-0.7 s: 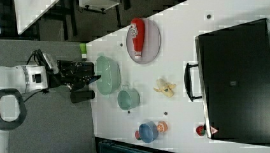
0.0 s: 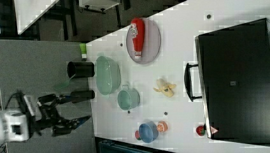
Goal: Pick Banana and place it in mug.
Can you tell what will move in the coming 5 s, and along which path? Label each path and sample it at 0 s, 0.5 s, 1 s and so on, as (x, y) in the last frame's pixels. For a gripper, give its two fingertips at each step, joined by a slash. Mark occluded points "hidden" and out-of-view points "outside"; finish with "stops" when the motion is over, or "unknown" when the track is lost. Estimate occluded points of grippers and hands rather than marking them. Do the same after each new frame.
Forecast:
yellow peeled toy banana: (165, 88) (165, 88) (165, 88) (165, 88) (163, 90) (160, 93) (158, 96) (139, 97) (119, 103) (99, 109) (107, 106)
robot gripper: (81, 98)/(91, 116) (122, 95)/(132, 110) (144, 92)/(153, 101) (158, 88)/(165, 92) (160, 89)/(167, 91) (160, 91)/(165, 93) (160, 93)/(164, 95) (142, 93)/(146, 95) (123, 99)/(126, 101) (103, 105)/(107, 107) (105, 105)/(110, 108)

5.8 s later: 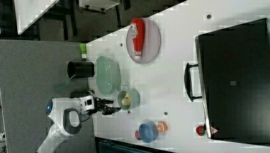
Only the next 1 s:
robot gripper: (114, 102)/(121, 109) (100, 95)/(108, 105) (85, 88)/(94, 102)

